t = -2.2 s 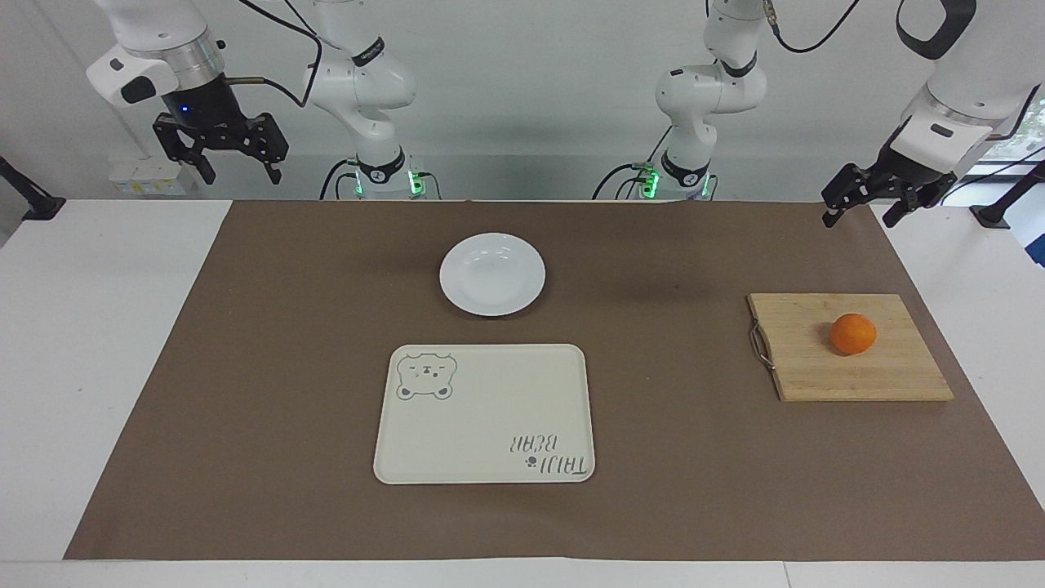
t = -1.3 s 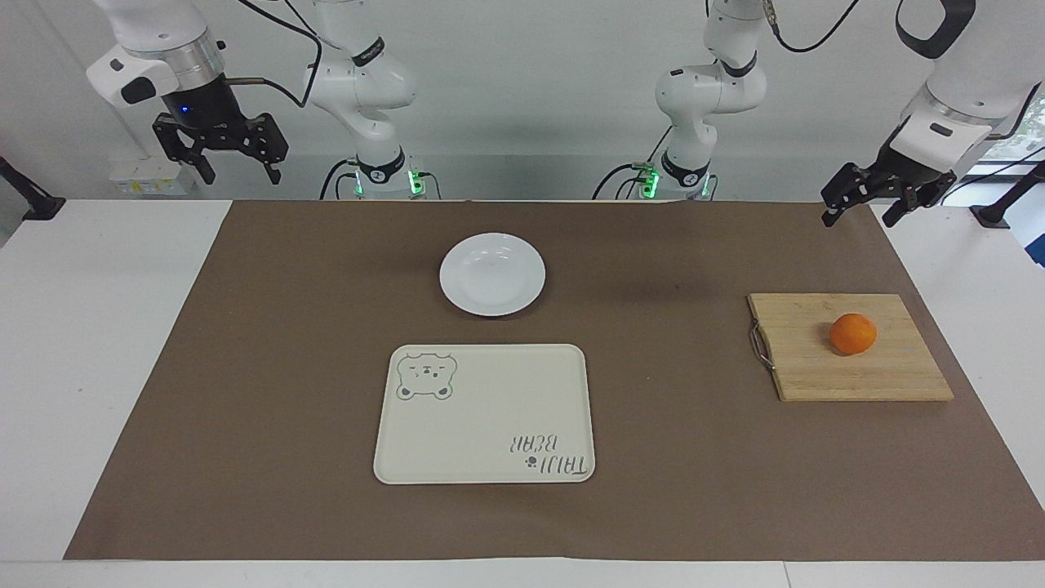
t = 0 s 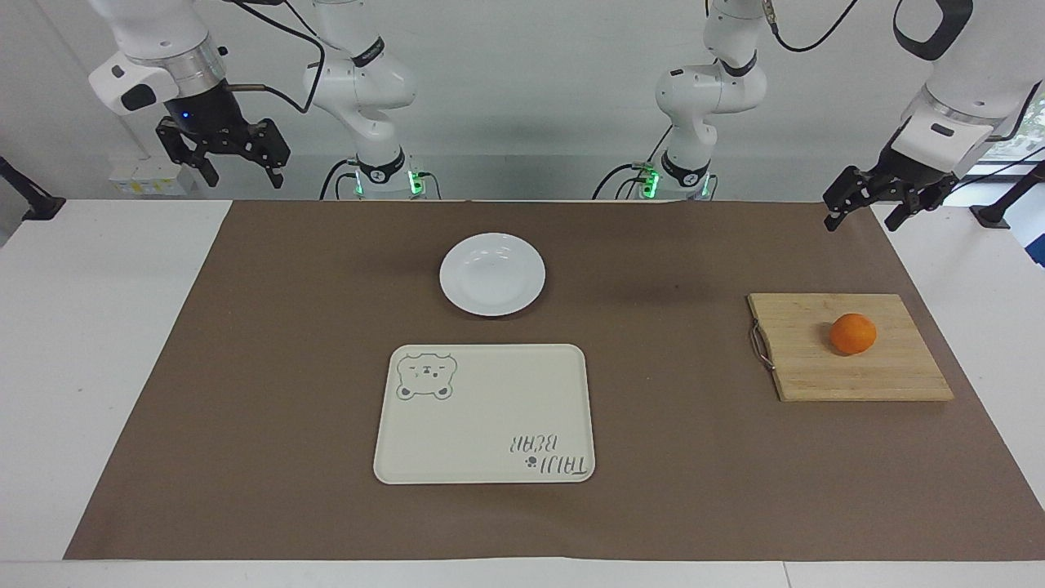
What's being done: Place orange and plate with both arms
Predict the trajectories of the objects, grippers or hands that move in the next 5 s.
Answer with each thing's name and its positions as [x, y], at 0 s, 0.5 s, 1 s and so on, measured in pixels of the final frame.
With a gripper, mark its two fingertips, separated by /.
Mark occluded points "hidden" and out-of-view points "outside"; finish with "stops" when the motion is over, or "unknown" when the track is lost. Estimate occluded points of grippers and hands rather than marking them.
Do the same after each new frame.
orange: [852, 333] [852, 333] [852, 333] [852, 333] [852, 333] [848, 332] [826, 326] [682, 317] [540, 270] [518, 263] [502, 285]
robot's left gripper: [832, 233]/[888, 232] [855, 262]/[908, 261] [854, 301]/[904, 300] [846, 344]/[891, 342] [831, 344]/[873, 342] [841, 341]/[875, 339] [760, 333]/[797, 335] [625, 316]/[662, 320] [522, 277]/[557, 283] [485, 272]/[519, 277] [480, 277]/[520, 282]

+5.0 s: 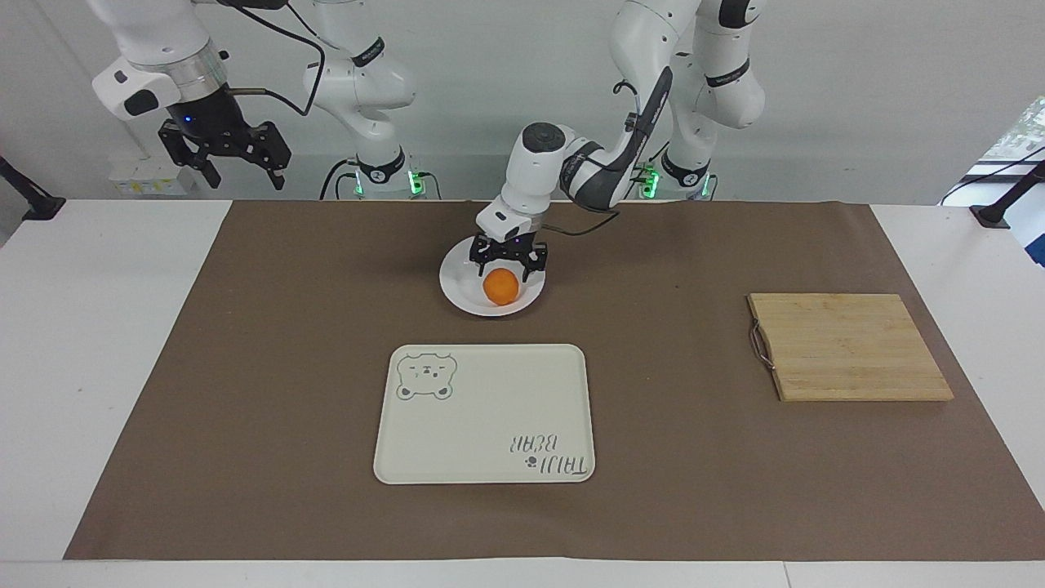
orange: [501, 286] [510, 280] [514, 279] [514, 279] [514, 279] [514, 279] [514, 279] [519, 279] [524, 281] [530, 284] [536, 287]
robot's left gripper: [480, 277]/[520, 282] [504, 274]/[545, 278] [599, 292]/[645, 293] [719, 306]/[769, 306] [821, 260]/[879, 261] [849, 232]/[911, 233] [838, 243]/[897, 243] [834, 242]/[893, 241] [832, 238]/[890, 237] [832, 227]/[891, 227] [832, 227]/[891, 227]
robot's right gripper: [219, 183]/[278, 186] [254, 206]/[309, 202] [358, 283]/[403, 276] [405, 295]/[444, 286] [426, 291]/[461, 281] [435, 289]/[466, 277] [444, 282]/[473, 270] [449, 279]/[471, 271] [461, 276]/[464, 275] [466, 279]/[468, 278] [469, 281]/[471, 280]

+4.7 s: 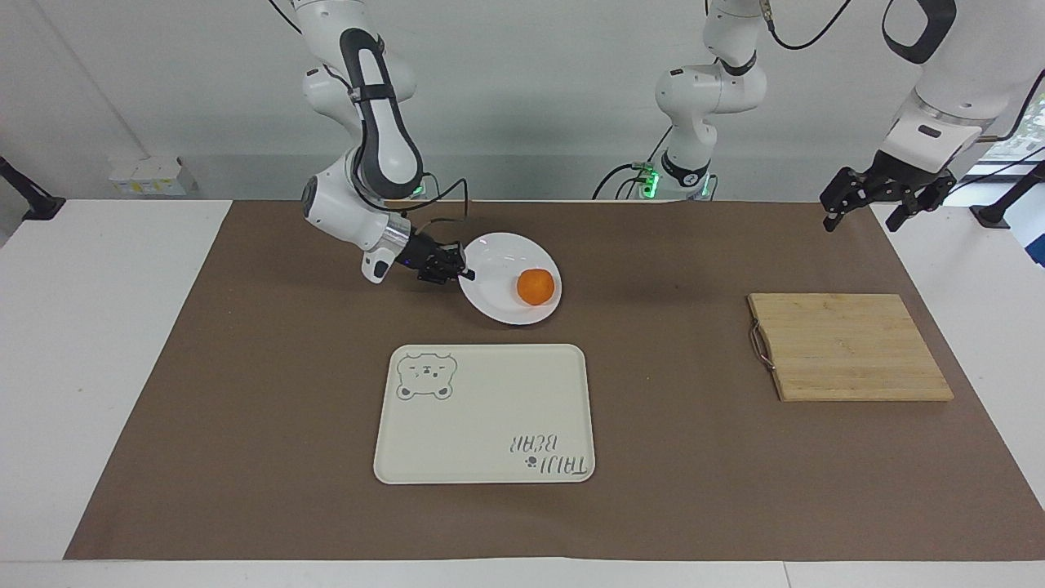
orange: [536, 286] [537, 288] [529, 313] [515, 380] [510, 418] [509, 413] [507, 403] stops
white plate: [509, 278] [511, 280] [502, 305] [490, 367] [487, 402] [485, 395] [483, 388] stops
robot's right gripper: [470, 280]/[472, 279] [469, 285]/[471, 283] [452, 309]/[454, 307] [439, 361]/[441, 360] [440, 399]/[442, 398] [432, 391]/[434, 390] [440, 385]/[442, 384] [423, 389]/[439, 381] [344, 383]/[389, 371] [292, 334]/[346, 328] [243, 244]/[299, 243]

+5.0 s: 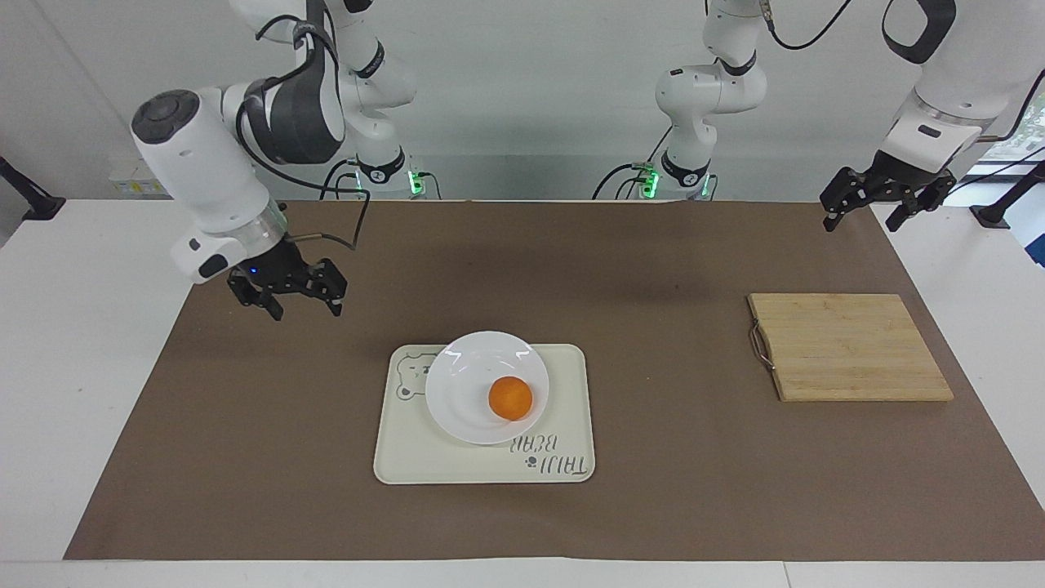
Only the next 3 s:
robot's right gripper: [243, 242]/[299, 241] [215, 192]/[277, 193] [219, 177]/[281, 177] [222, 186]/[283, 186] stops

